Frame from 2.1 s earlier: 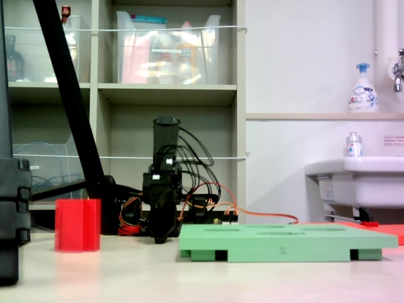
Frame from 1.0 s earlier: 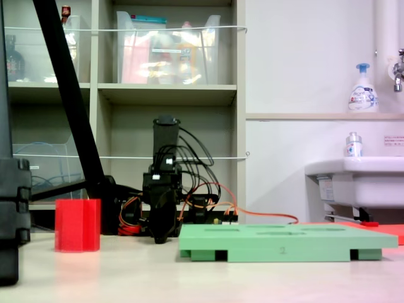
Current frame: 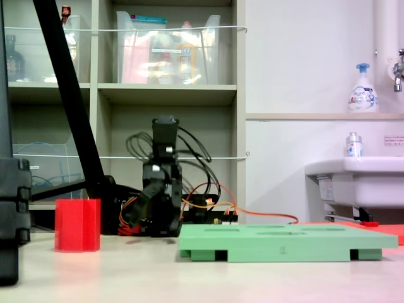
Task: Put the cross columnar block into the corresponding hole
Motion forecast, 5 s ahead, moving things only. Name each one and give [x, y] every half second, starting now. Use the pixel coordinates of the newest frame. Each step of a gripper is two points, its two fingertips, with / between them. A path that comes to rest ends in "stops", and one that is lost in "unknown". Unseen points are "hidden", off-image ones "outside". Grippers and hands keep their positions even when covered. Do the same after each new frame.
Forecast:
red cross-shaped block: [78, 225] [78, 225] [78, 225] [78, 225] [78, 225] [79, 224] [80, 223] [81, 222] [95, 209] [144, 182] [219, 163]
black robot gripper: [131, 226]/[173, 229] [118, 203]/[165, 211] [100, 157]/[162, 179] [77, 169]/[139, 203] [46, 181]/[109, 223] [49, 194]/[108, 223] [52, 206]/[108, 223] [54, 211]/[108, 222] [72, 195]/[123, 208] [125, 166]/[173, 179] [196, 156]/[245, 158]

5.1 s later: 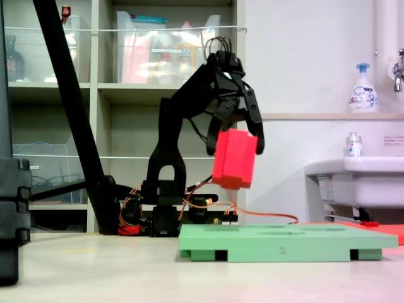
red cross-shaped block: [234, 159] [248, 174] [260, 184] [270, 187] [275, 193] [280, 199] [282, 203] [282, 207] [283, 210] stops
black robot gripper: [210, 155]/[259, 153] [222, 170]/[274, 167] [233, 181]/[286, 177] [242, 184]/[296, 180] [247, 190]/[301, 186] [252, 196]/[306, 192] [253, 201]/[308, 197] [254, 205]/[309, 201] [254, 208]/[309, 204] stops

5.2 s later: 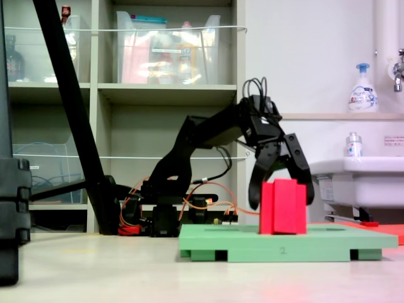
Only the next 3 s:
red cross-shaped block: [283, 211] [282, 217] [280, 223] [279, 227] stops
black robot gripper: [254, 209]/[309, 204] [260, 169]/[298, 165] [267, 129]/[286, 127] [248, 85]/[252, 85] [152, 79]/[156, 81] [154, 237]/[158, 237] [158, 243]/[161, 242]

